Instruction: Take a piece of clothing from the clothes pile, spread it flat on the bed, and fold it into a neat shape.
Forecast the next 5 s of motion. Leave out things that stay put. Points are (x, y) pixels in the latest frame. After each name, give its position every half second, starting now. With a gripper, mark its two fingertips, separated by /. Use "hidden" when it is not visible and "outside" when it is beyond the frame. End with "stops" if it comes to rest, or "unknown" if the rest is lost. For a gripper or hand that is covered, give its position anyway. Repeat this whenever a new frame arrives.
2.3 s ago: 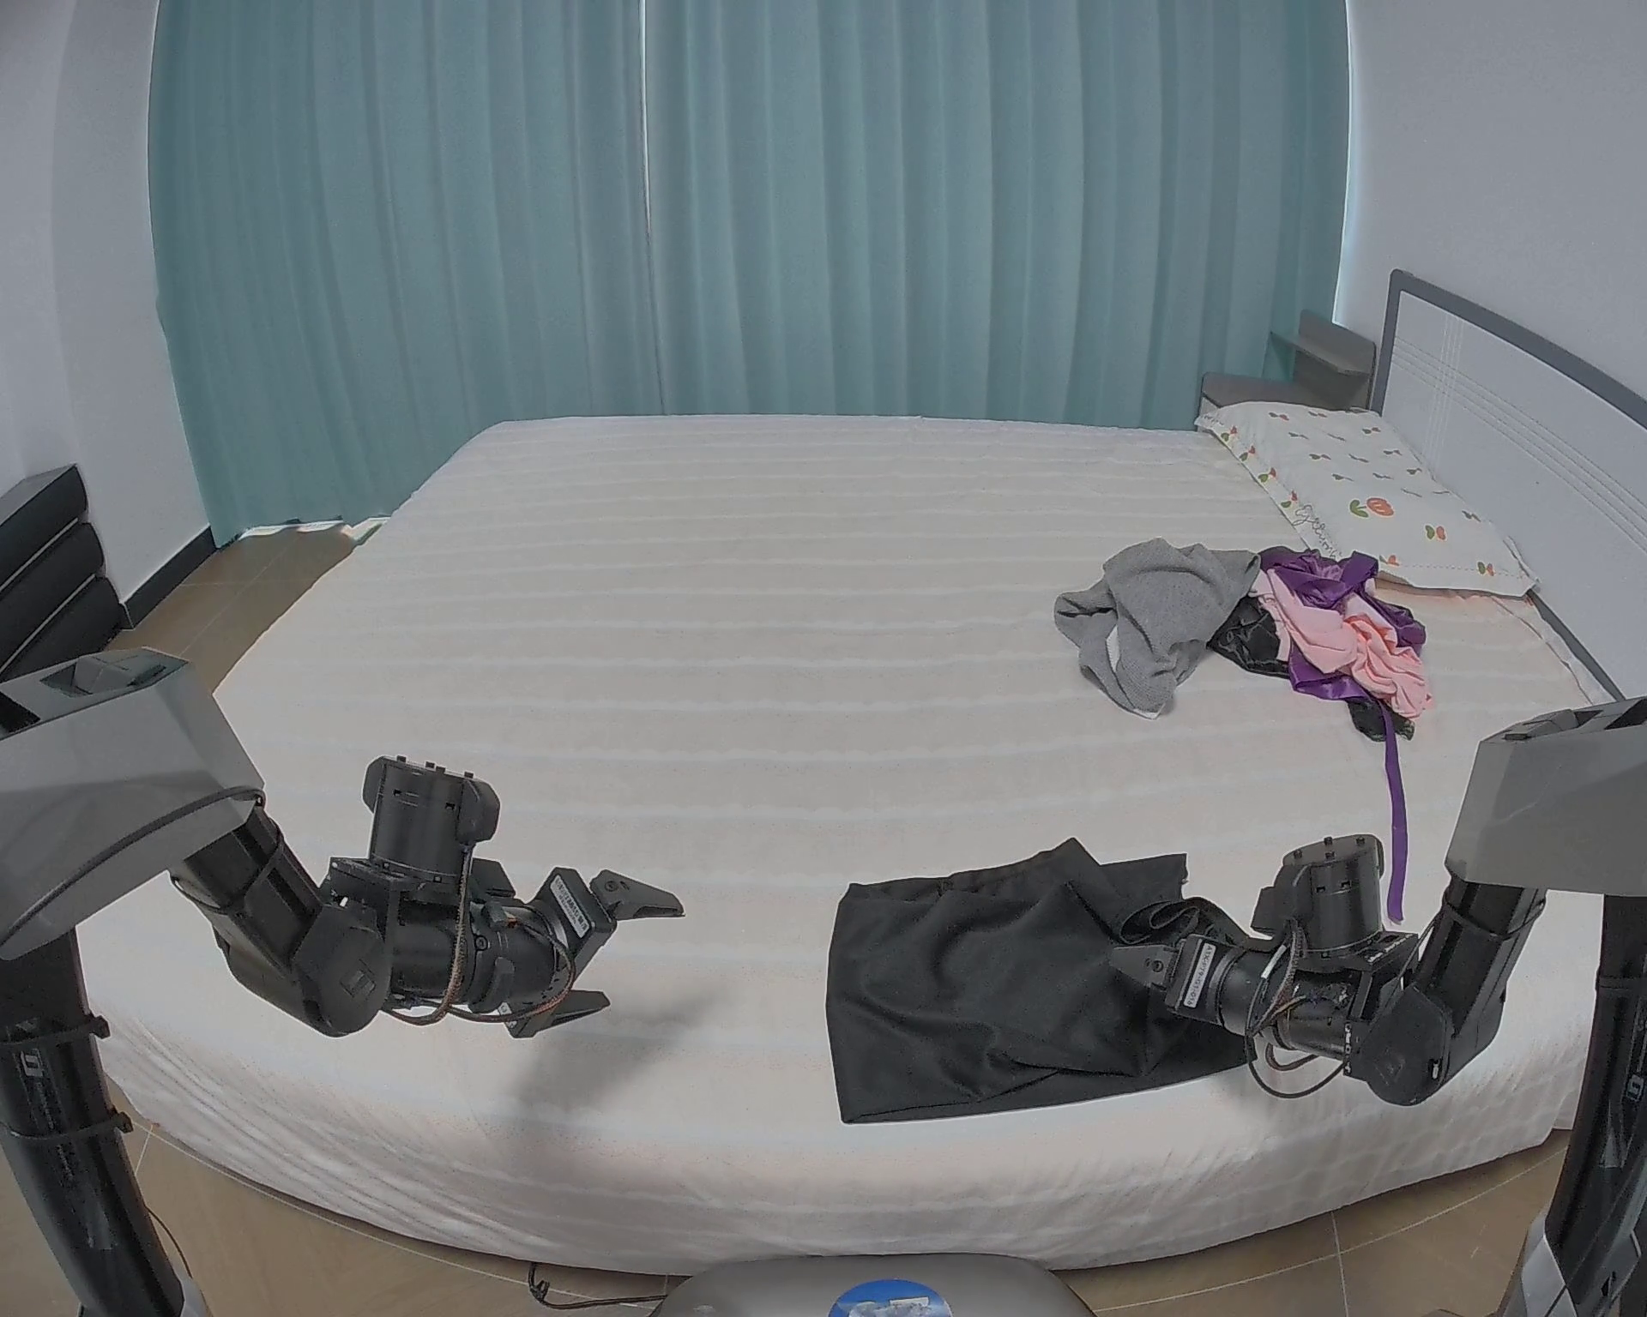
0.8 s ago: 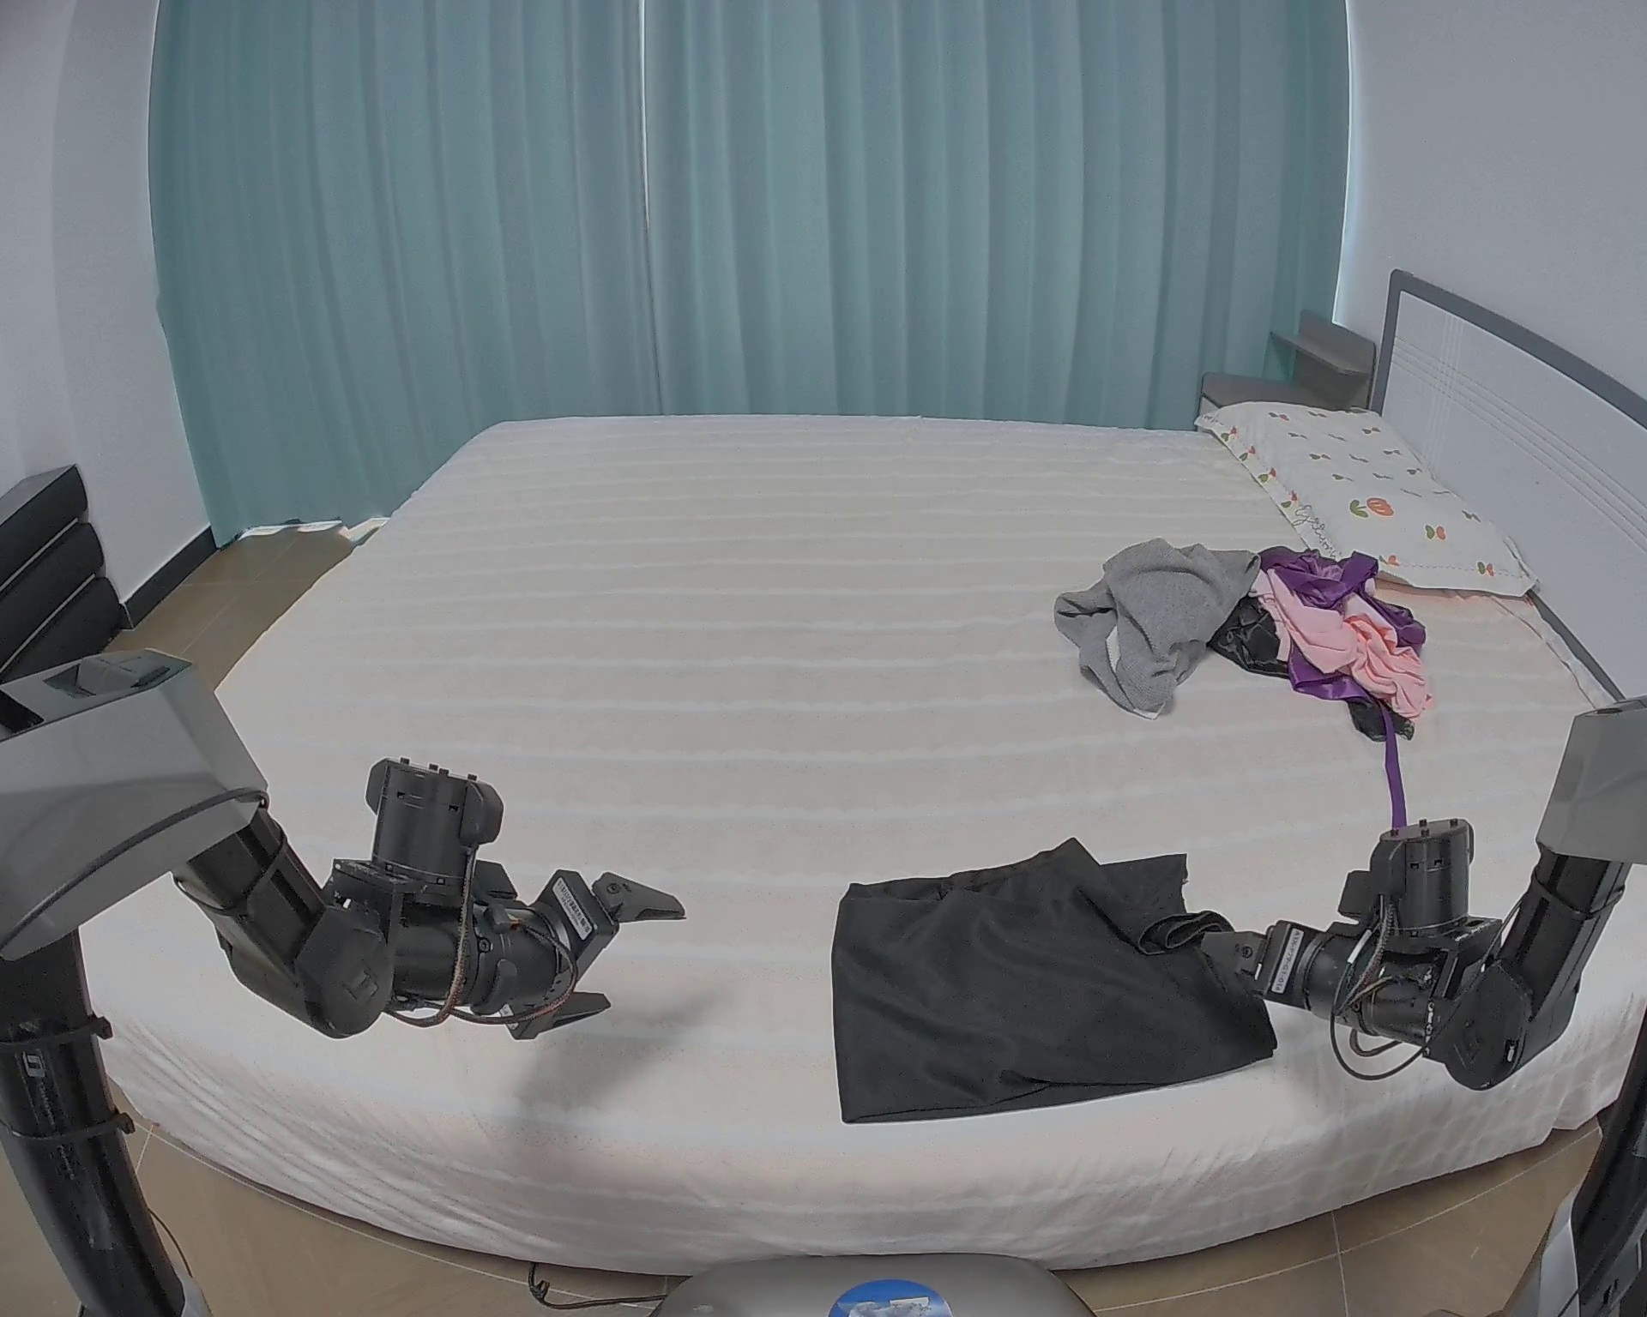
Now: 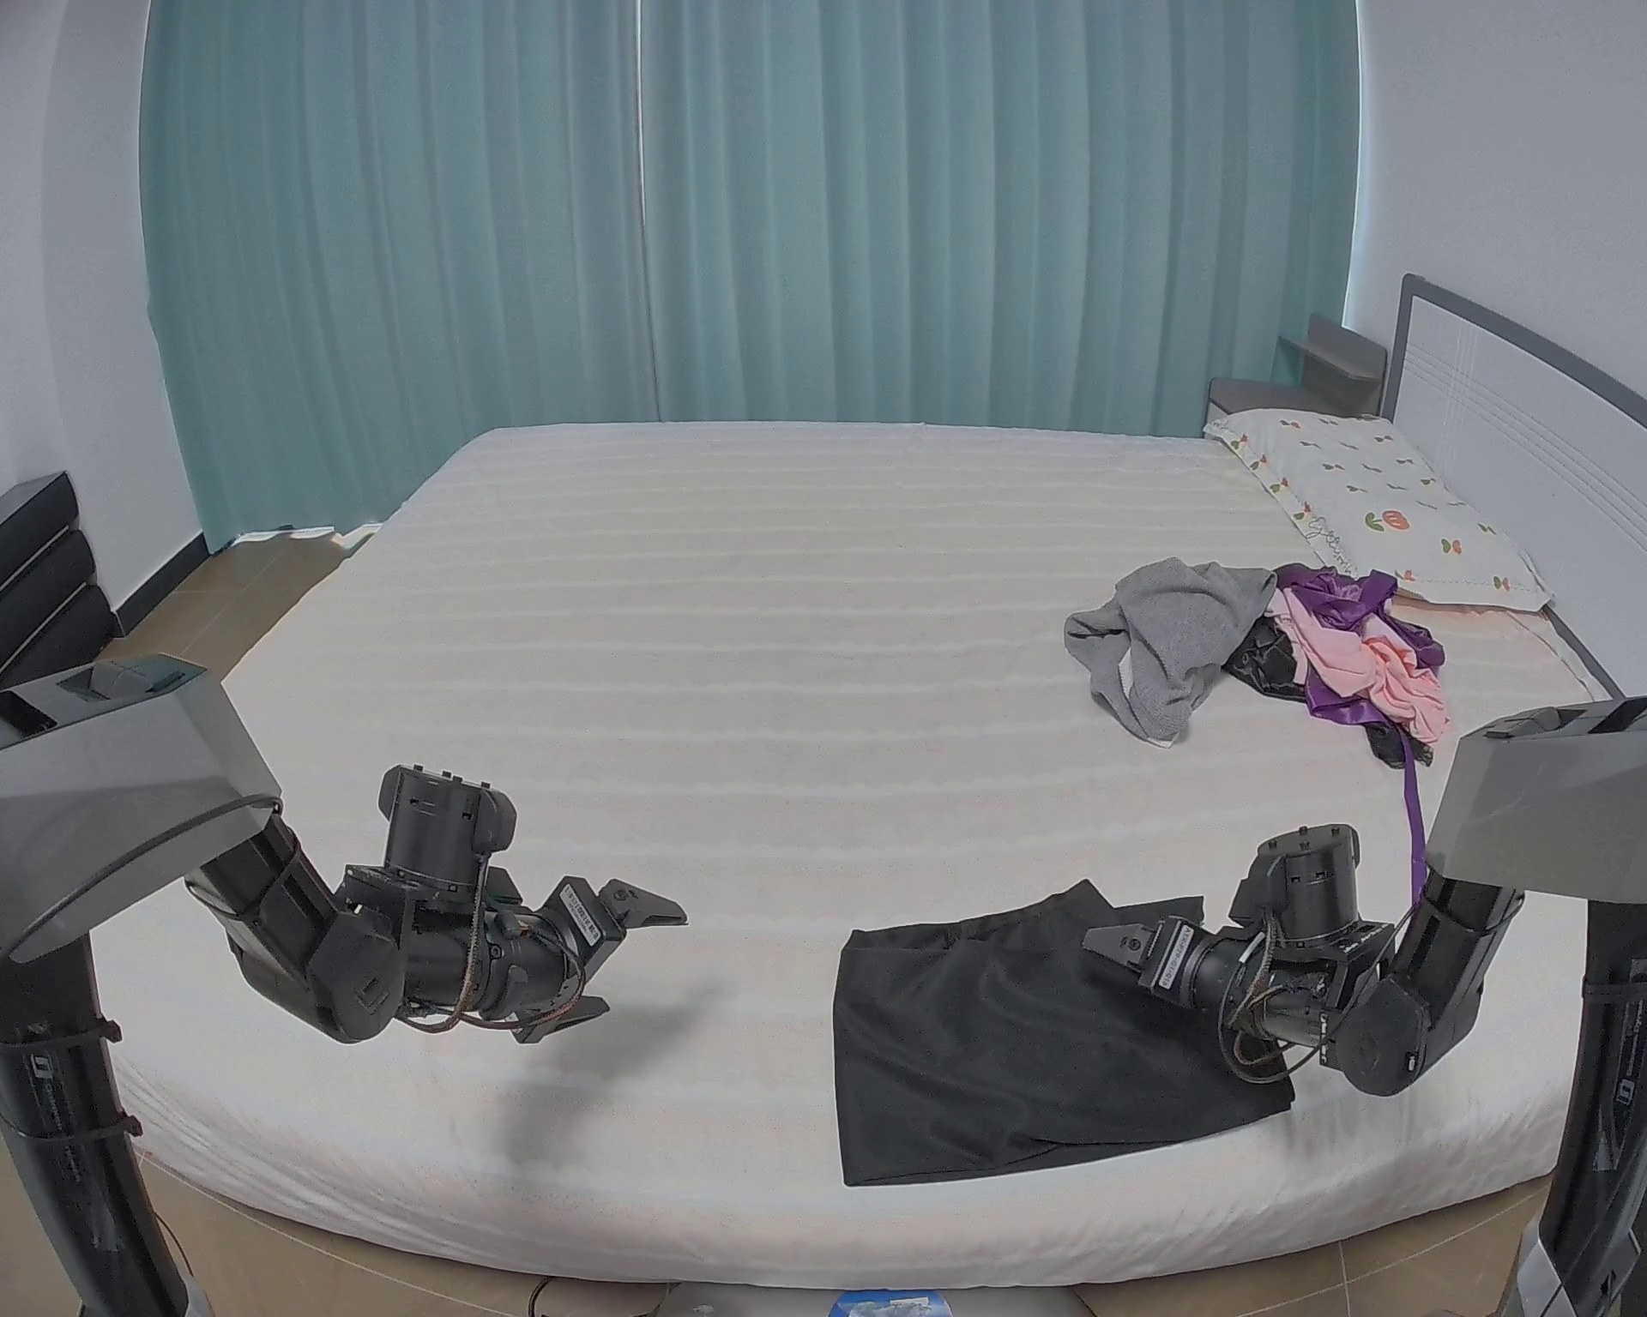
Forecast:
black folded trousers: (1053, 1044) (1053, 1044) (1053, 1044) (1053, 1044) (1053, 1044) (1055, 1043) (1058, 1042) (1059, 1042) (1060, 1040) (1056, 1022) (1050, 981)
robot's right gripper: (1093, 940)/(1177, 981) (1184, 870)/(1255, 924) (1170, 854)/(1235, 907) (1145, 871)/(1213, 914) (1185, 898)/(1200, 907) (1221, 889)/(1224, 891) (1236, 886)/(1240, 889) (1229, 881)/(1254, 899) (1216, 875)/(1286, 922) (1224, 970)/(1288, 1021) (1225, 978)/(1289, 1021)

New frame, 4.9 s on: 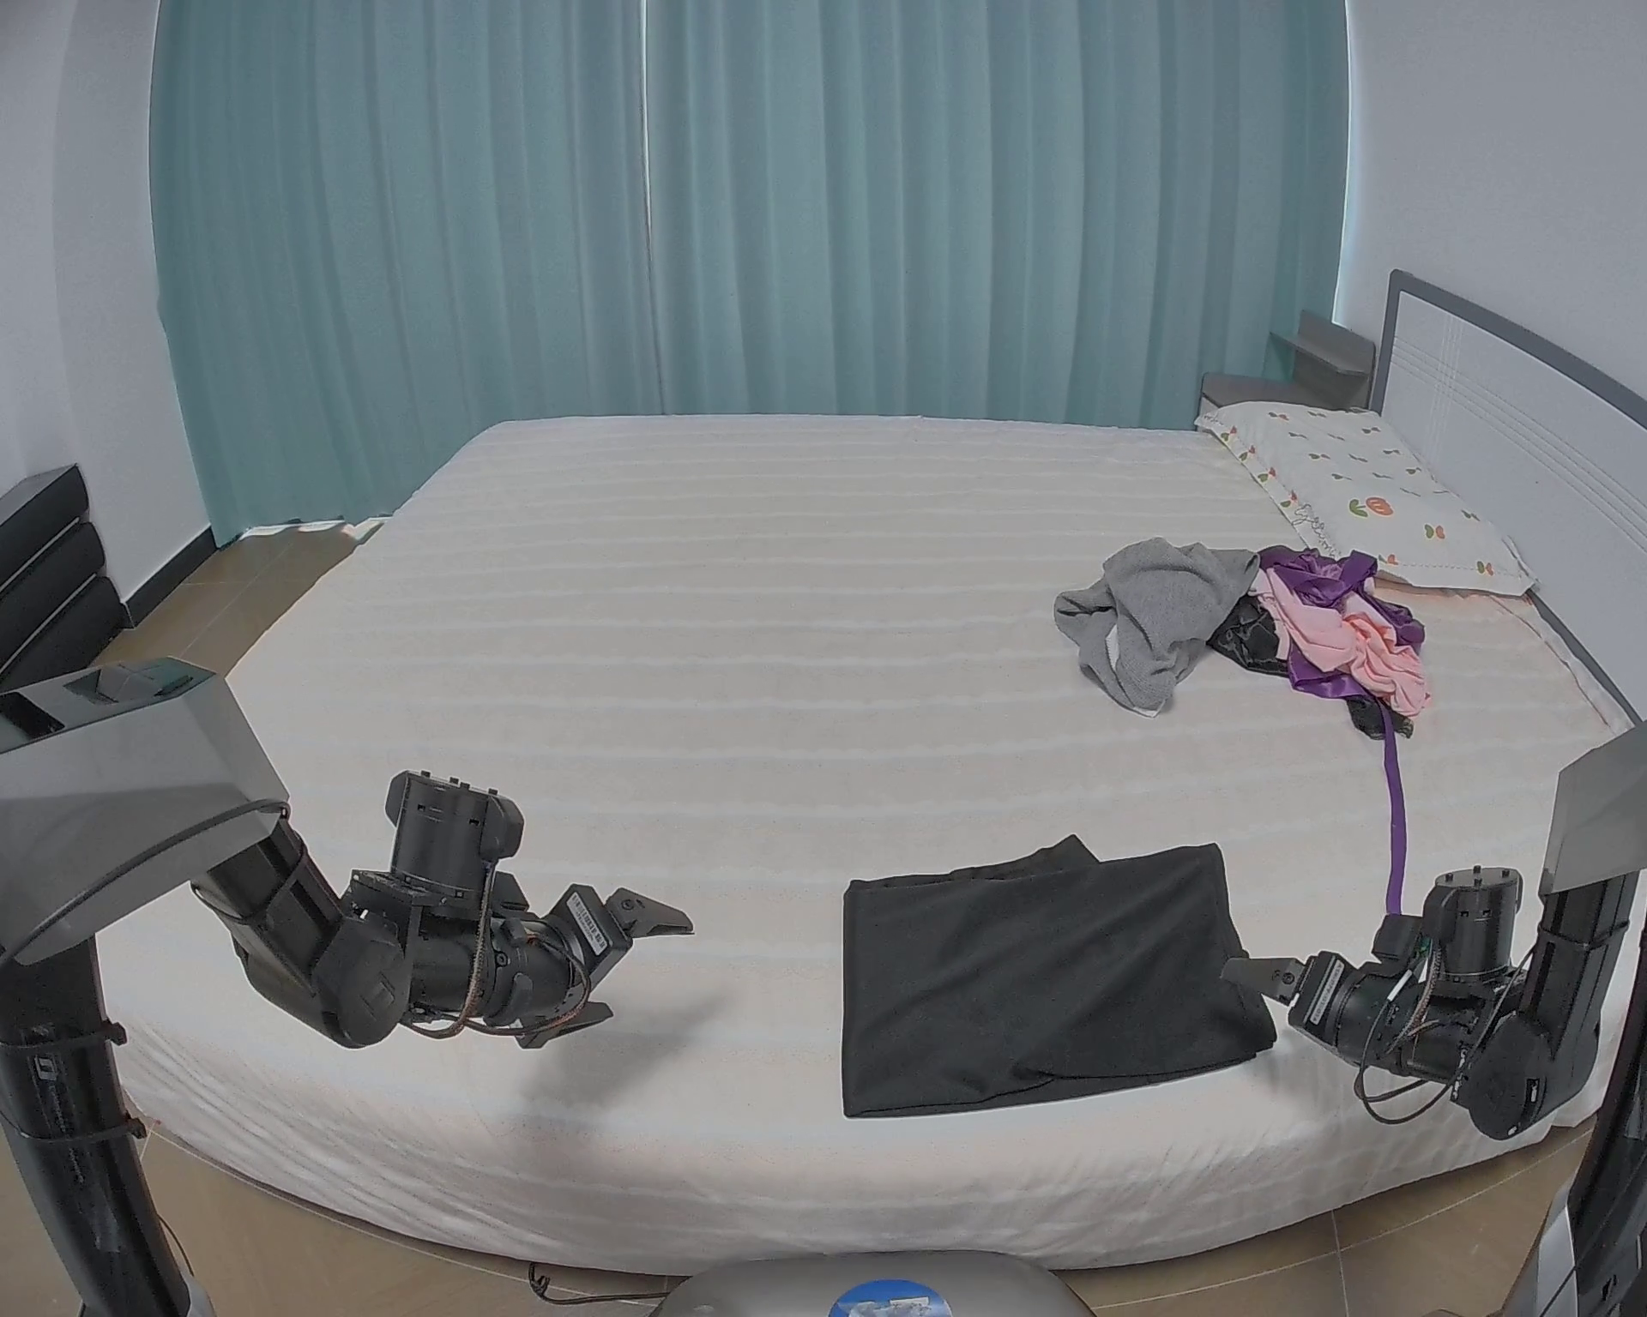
robot's right gripper: (1228, 969)/(1292, 1013) (1230, 1004)/(1272, 1029) (1276, 1022)/(1280, 1024) (1283, 1038)/(1286, 1040) (1250, 999)/(1315, 1032) (1216, 858)/(1273, 910) (1179, 808)/(1232, 866) (1207, 836)/(1210, 840) (1220, 831)/(1222, 835) (1220, 837)/(1222, 840) (1209, 832)/(1230, 855)

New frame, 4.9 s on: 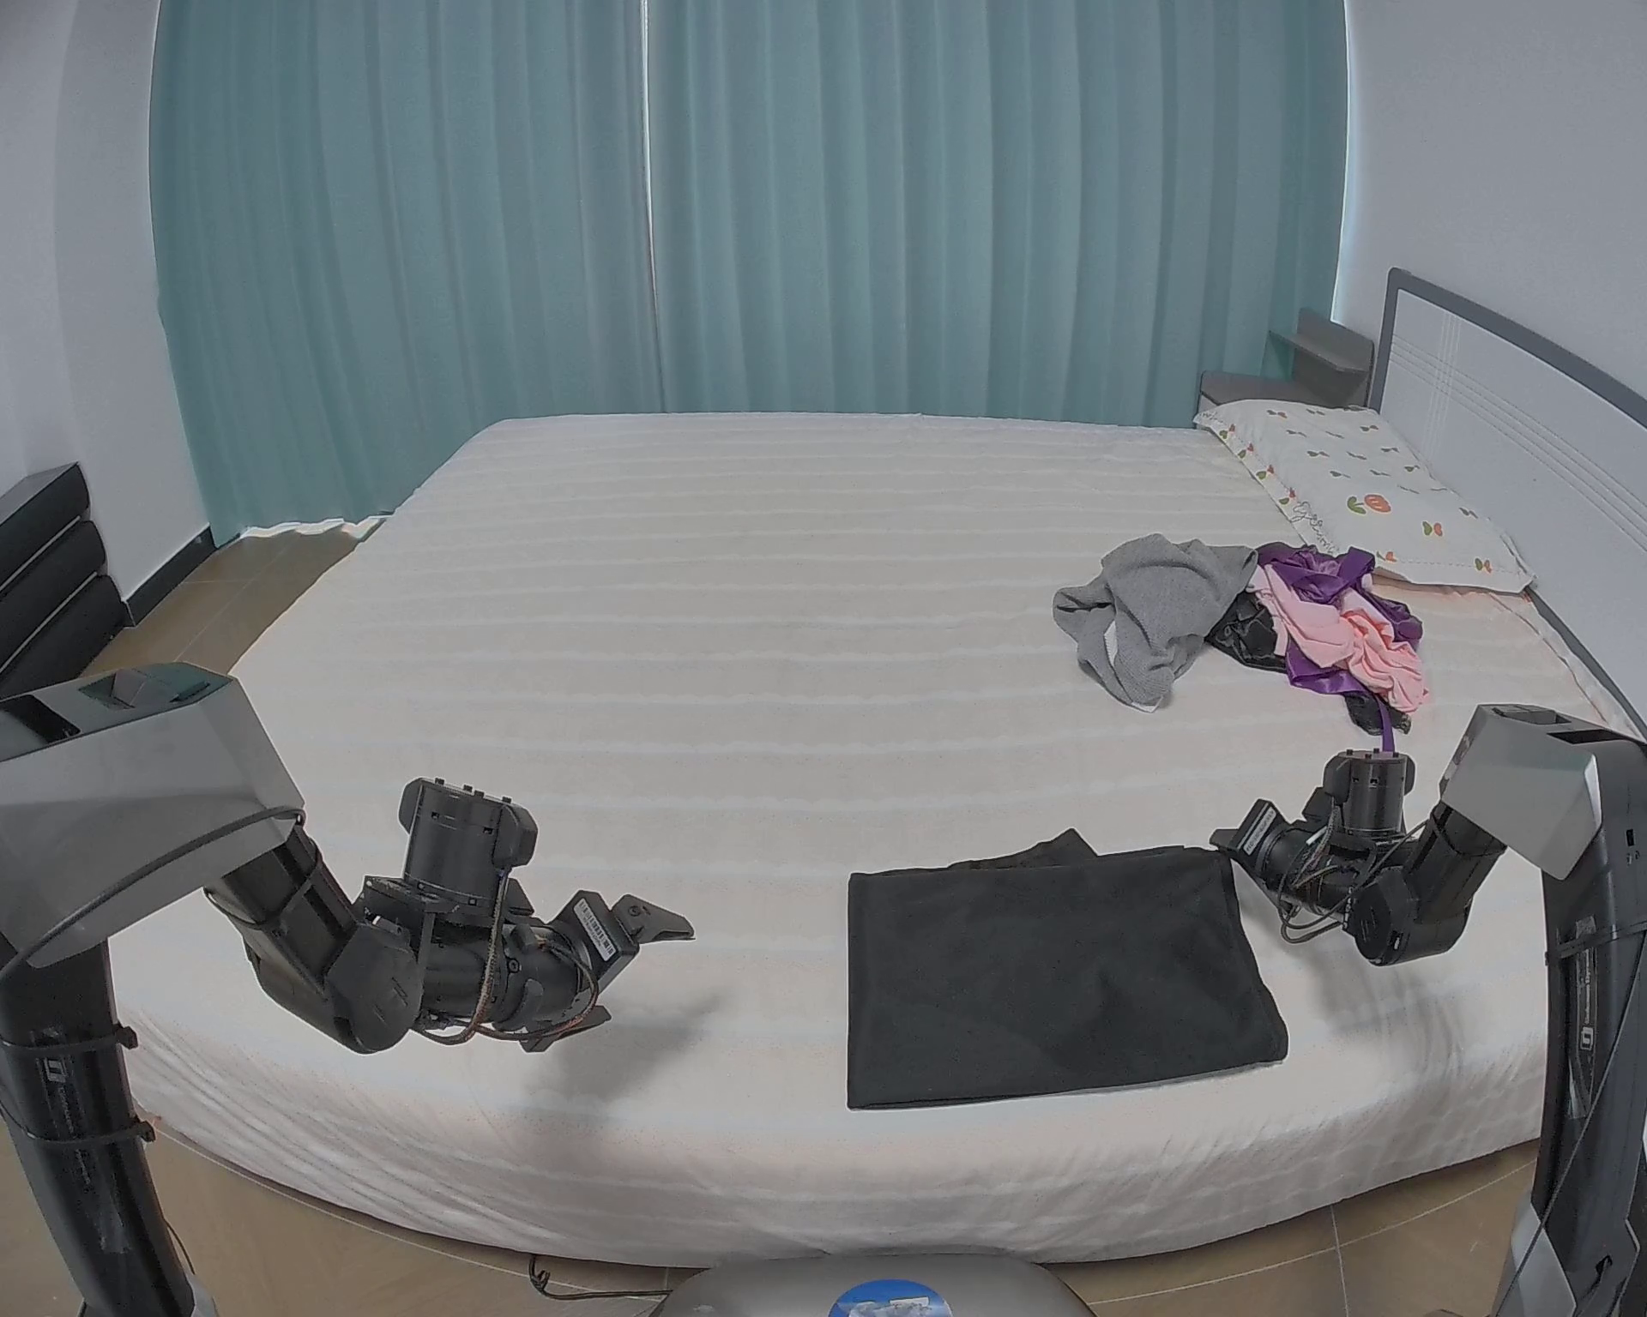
black folded trousers: (1055, 975) (1055, 975) (1055, 975) (1055, 975) (995, 976) (935, 985) (921, 991) stops
robot's left gripper: (607, 1014)/(687, 934) (607, 1013)/(686, 932) (611, 1009)/(688, 926) (613, 1012)/(689, 928) (613, 1013)/(690, 930) (610, 1011)/(687, 929) (618, 1006)/(707, 945) (668, 988)/(765, 955) (693, 984)/(768, 960) (721, 978)/(726, 976) (719, 988)/(725, 986)
robot's right gripper: (1217, 839)/(1223, 846) (1210, 784)/(1260, 846) (1251, 822)/(1305, 896) (1266, 848)/(1303, 945) (1267, 860)/(1306, 955) (1259, 873)/(1301, 965) (1245, 885)/(1290, 973) stops

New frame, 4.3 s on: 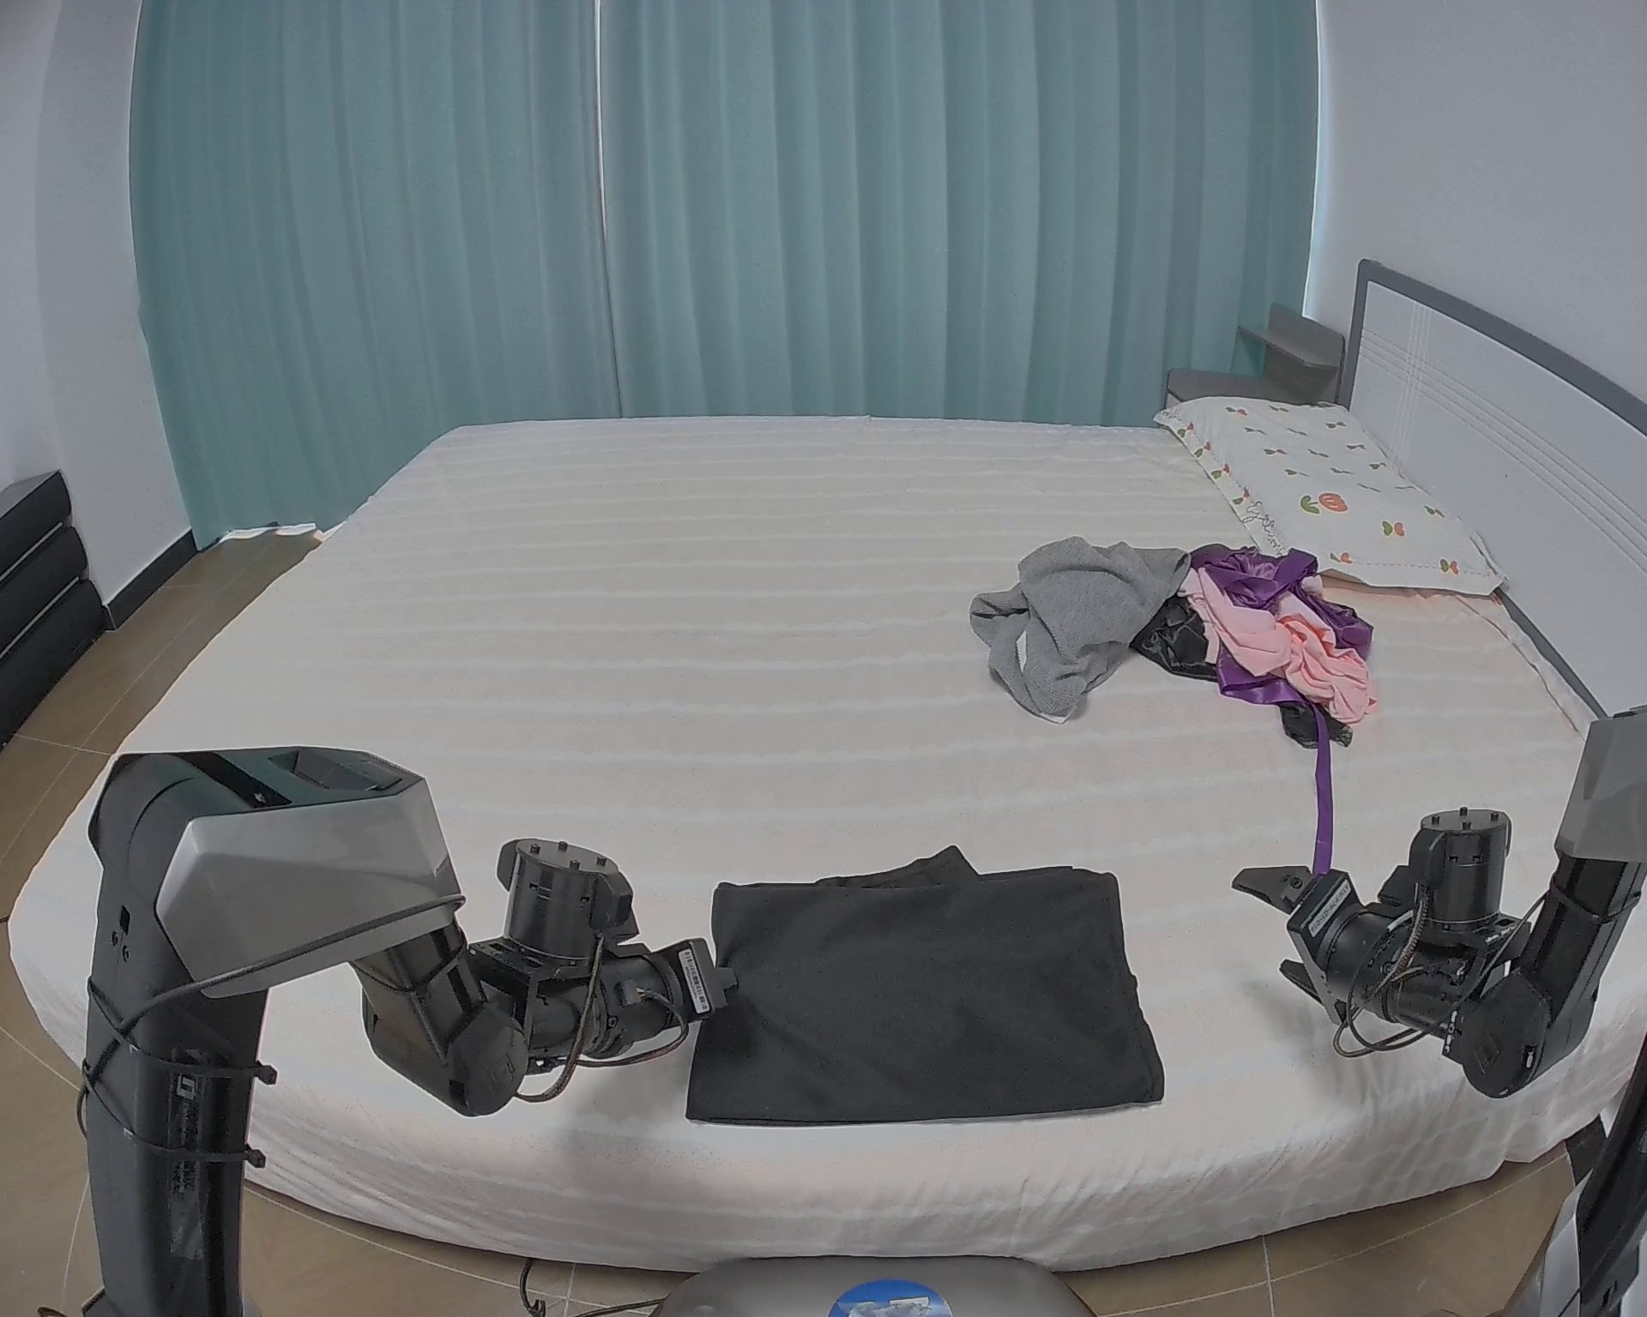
black folded trousers: (921, 993) (922, 994) (923, 995) (931, 998) (942, 1001) (942, 1003) (942, 1003) (938, 1003) (937, 1010) stops
robot's left gripper: (724, 980)/(730, 978) (721, 985)/(726, 983) (720, 986)/(725, 984) (721, 982)/(726, 980) (721, 981)/(726, 980) (720, 981)/(726, 979) (720, 980)/(725, 978) (720, 980)/(725, 978) (718, 981)/(723, 978) (686, 997)/(755, 961) (613, 965)/(694, 901)
robot's right gripper: (1239, 883)/(1284, 966) (1240, 883)/(1285, 967) (1237, 890)/(1283, 972) (1225, 894)/(1272, 975) (1186, 911)/(1239, 987) (1185, 914)/(1238, 990) (1187, 919)/(1240, 994) stops

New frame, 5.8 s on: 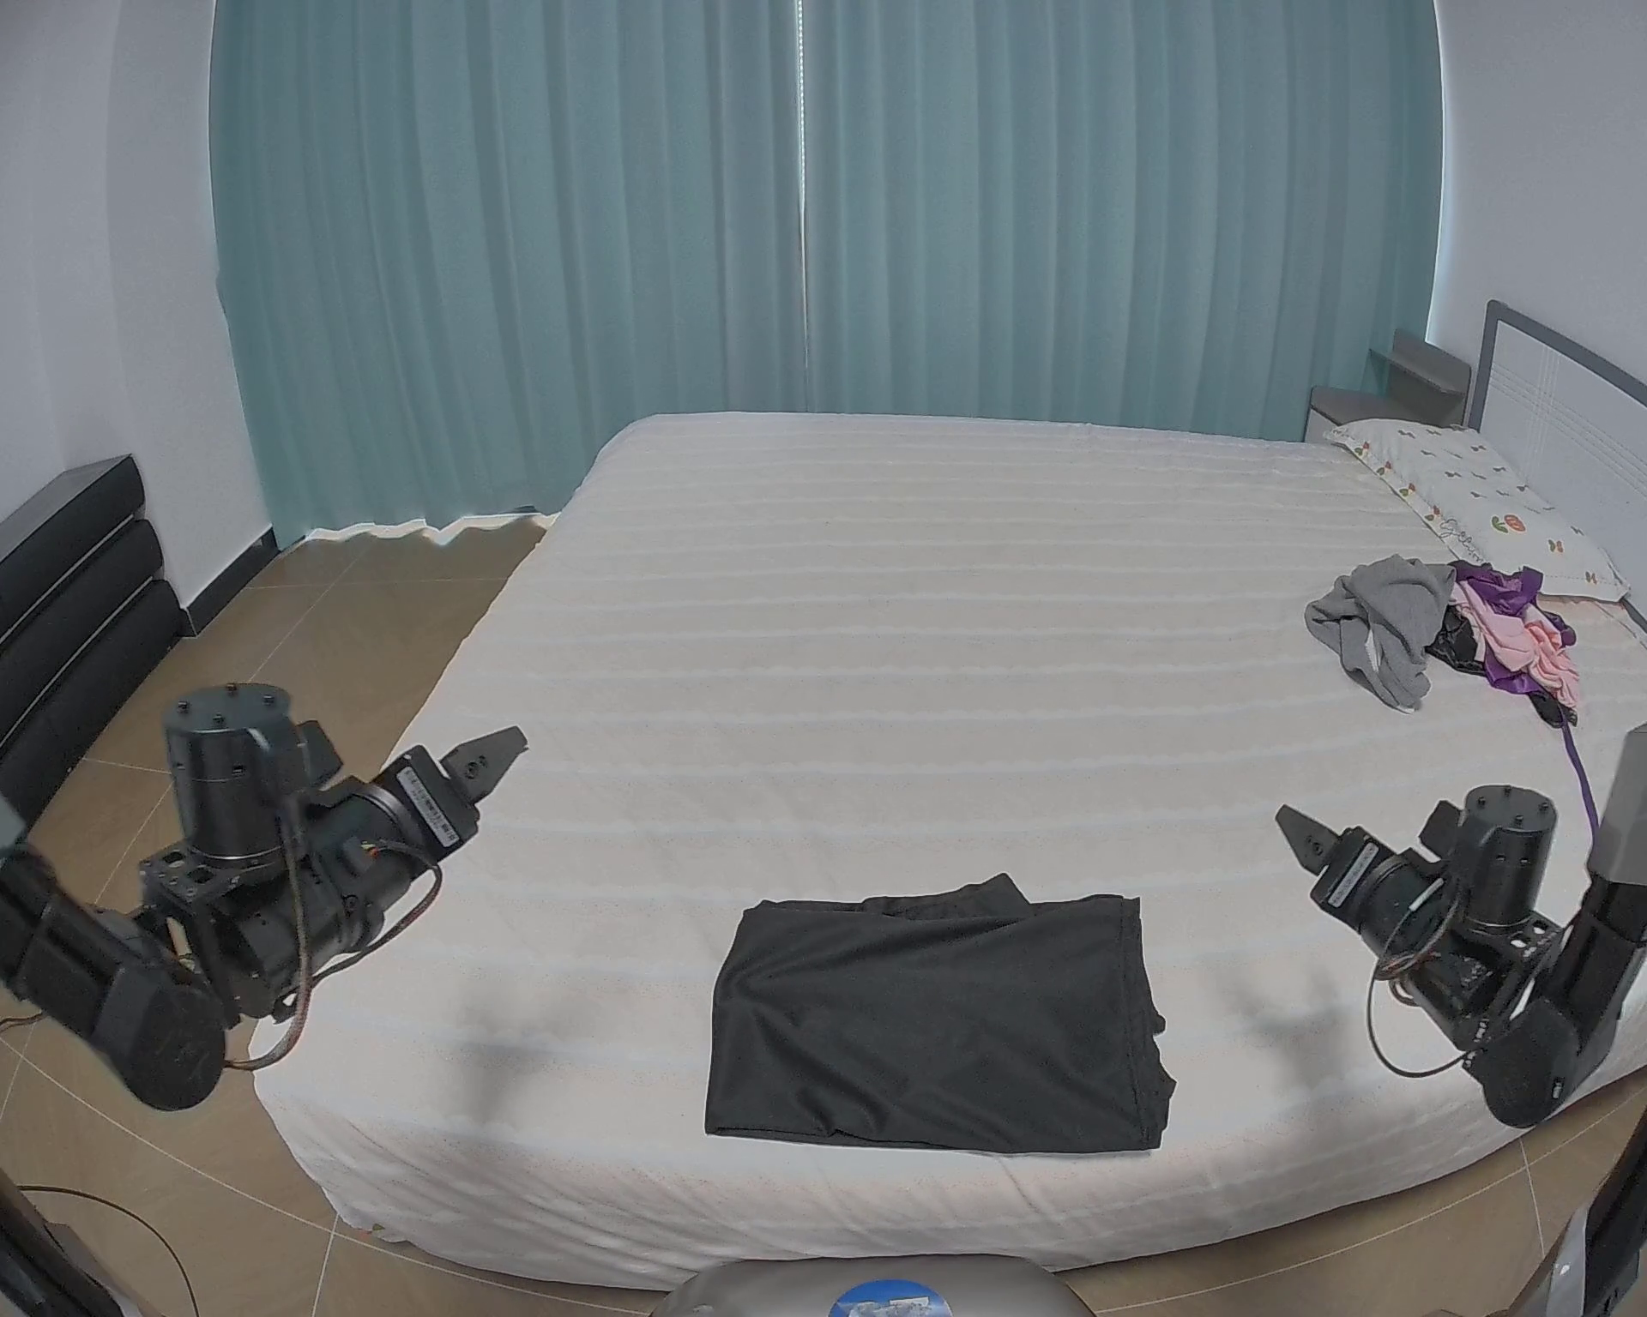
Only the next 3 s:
robot's left gripper: (416, 816)/(512, 743) (209, 763)/(320, 713) (75, 920)/(172, 909) outside/(17, 980) outside (30, 1050)/(138, 1114) (94, 1095)/(209, 1174)
robot's right gripper: (1285, 817)/(1362, 870) (1455, 772)/(1527, 815) (1511, 985)/(1590, 967) (1583, 1076)/outside outside (1595, 1059)/outside (1579, 1076)/outside

